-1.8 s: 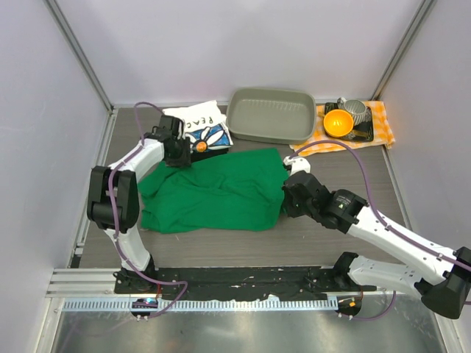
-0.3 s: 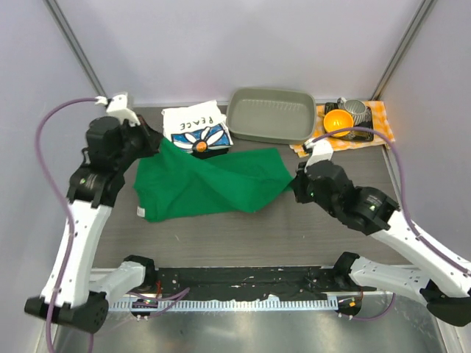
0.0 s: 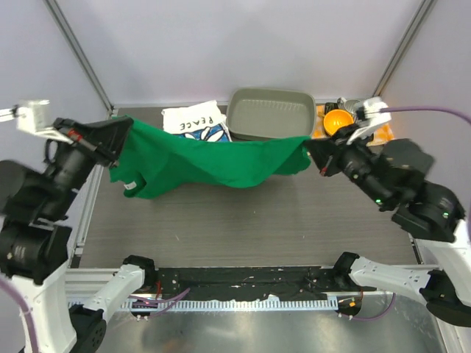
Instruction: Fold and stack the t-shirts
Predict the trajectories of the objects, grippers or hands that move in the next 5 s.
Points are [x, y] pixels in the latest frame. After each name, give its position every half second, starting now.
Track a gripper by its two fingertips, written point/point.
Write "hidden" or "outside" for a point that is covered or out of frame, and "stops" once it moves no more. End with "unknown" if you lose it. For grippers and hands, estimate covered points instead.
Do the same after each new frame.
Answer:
green t-shirt: [204, 160] [209, 192] [215, 217] [233, 197] [230, 186] [216, 161] [214, 167] stops
robot's left gripper: [133, 115]/[133, 115] [81, 119]/[81, 119] [147, 95]/[147, 95] [185, 129]/[185, 129] [174, 112]/[174, 112] [156, 71]/[161, 69] [139, 114]/[162, 103] [182, 205]/[205, 198] [191, 197]/[212, 190] [188, 205]/[209, 198] [187, 208]/[207, 200]
robot's right gripper: [306, 140]/[306, 140] [381, 90]/[381, 90] [308, 113]/[308, 113] [314, 132]/[315, 132] [302, 126]/[302, 126] [289, 86]/[306, 90] [284, 122]/[310, 126] [267, 194]/[291, 192] [254, 179]/[277, 179] [256, 189]/[278, 189] [270, 202]/[294, 203]

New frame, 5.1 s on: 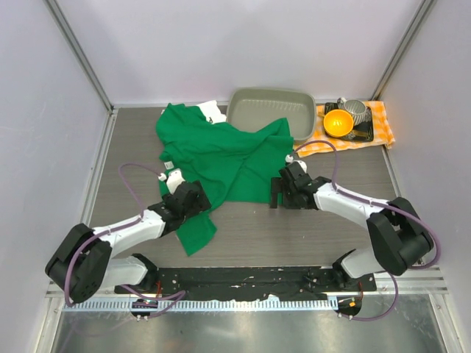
green t-shirt: [215, 169] [216, 171] [216, 171] [216, 171] [220, 176] [227, 182] stops
robot's left gripper: [187, 209]/[207, 200] [178, 218]/[198, 208] [182, 215]/[202, 205] [183, 218]/[203, 209] [183, 221]/[202, 210] [178, 227]/[198, 217] [172, 221]/[193, 211] [178, 246]/[194, 237] [174, 267]/[188, 262] [174, 278]/[188, 273] [181, 264]/[194, 259]
robot's right gripper: [273, 205]/[297, 205] [279, 198]/[304, 201] [257, 188]/[279, 189] [260, 196]/[282, 197] [272, 208]/[295, 212] [277, 232]/[300, 239] [283, 240]/[309, 244] [273, 223]/[300, 224] [262, 219]/[287, 216] [262, 223]/[286, 219] [262, 224]/[286, 220]

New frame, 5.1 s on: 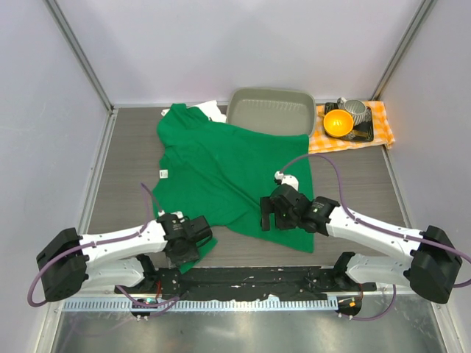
green t-shirt: [230, 184] [230, 184] [230, 184] [230, 183] [230, 183] [230, 182] [230, 182] [228, 176] [224, 168] stops
robot's left gripper: [180, 265]/[192, 260] [176, 266]/[188, 261] [187, 263]/[187, 263] [186, 258]/[186, 258] [182, 255]/[182, 255] [180, 252]/[180, 252] [178, 252]/[179, 251] [173, 230]/[173, 230] [161, 208]/[161, 207] [156, 210]/[156, 210] [157, 205]/[158, 204]
robot's right gripper: [262, 224]/[287, 221] [262, 225]/[287, 222] [268, 225]/[293, 223] [283, 238]/[309, 241] [291, 242]/[314, 248] [295, 244]/[313, 251] [302, 246]/[302, 246] [300, 216]/[301, 216] [310, 199]/[311, 199] [314, 201]/[314, 201] [307, 190]/[308, 191]

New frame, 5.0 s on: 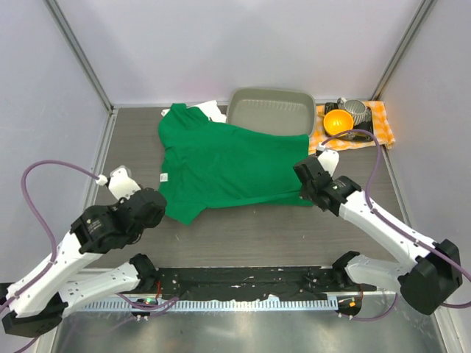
robot's left gripper: [157, 205]/[157, 205] [161, 185]/[162, 185] [174, 168]/[174, 168] [178, 156]/[178, 155] [165, 151]/[187, 140] [172, 194]/[195, 183] [175, 187]/[196, 175] [173, 186]/[193, 174] [169, 196]/[189, 184] [161, 208]/[181, 195] [167, 193]/[187, 179]
robot's right gripper: [308, 191]/[309, 191] [299, 181]/[299, 181] [299, 177]/[299, 177] [298, 177]/[299, 177] [289, 166]/[312, 173] [277, 181]/[302, 184] [269, 182]/[293, 184] [270, 183]/[294, 185] [274, 192]/[296, 196] [277, 195]/[299, 201] [280, 203]/[304, 208]

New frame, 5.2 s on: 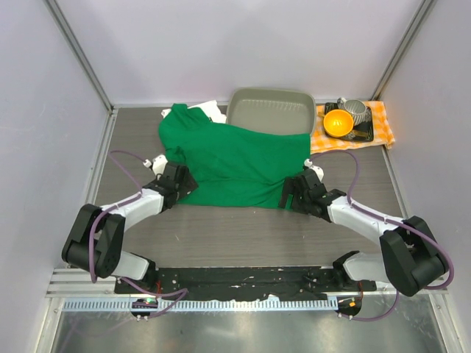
green t-shirt: [227, 165] [227, 165] [223, 169] [219, 174] [216, 178] [217, 182] [225, 205] stops
robot's left gripper: [171, 197]/[191, 184] [172, 200]/[190, 185] [164, 218]/[183, 202] [157, 232]/[176, 213] [158, 199]/[178, 181] [157, 198]/[177, 180] [158, 202]/[177, 184] [170, 218]/[190, 203] [190, 214]/[209, 200] [187, 222]/[206, 209] [167, 237]/[186, 221]
robot's right gripper: [280, 203]/[303, 209] [280, 210]/[304, 214] [279, 217]/[303, 221] [253, 215]/[278, 212] [213, 208]/[235, 203] [216, 224]/[237, 219] [221, 259]/[243, 251] [237, 219]/[263, 214] [272, 218]/[298, 219] [279, 223]/[304, 226] [285, 224]/[310, 231]

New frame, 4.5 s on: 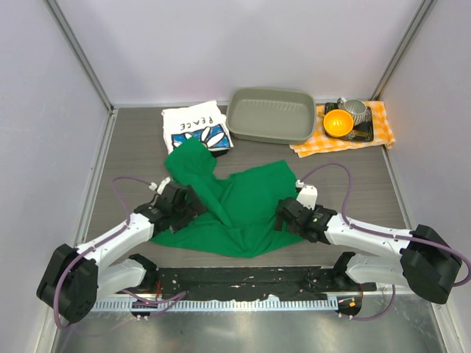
green t-shirt: [227, 207] [228, 208] [229, 208] [231, 209] [234, 209] stops
robot's left gripper: [186, 223]/[205, 209] [165, 239]/[184, 222] [164, 228]/[184, 210] [171, 216]/[191, 200] [172, 215]/[192, 199] [171, 215]/[191, 199] [167, 215]/[187, 199] [142, 196]/[160, 174] [139, 198]/[156, 177] stops
robot's right gripper: [280, 223]/[305, 227] [285, 224]/[310, 231] [283, 203]/[308, 210] [278, 201]/[302, 207] [279, 200]/[303, 208] [296, 212]/[320, 222] [264, 194]/[289, 195] [207, 214]/[224, 200] [193, 233]/[204, 214] [196, 236]/[204, 220] [192, 230]/[198, 218]

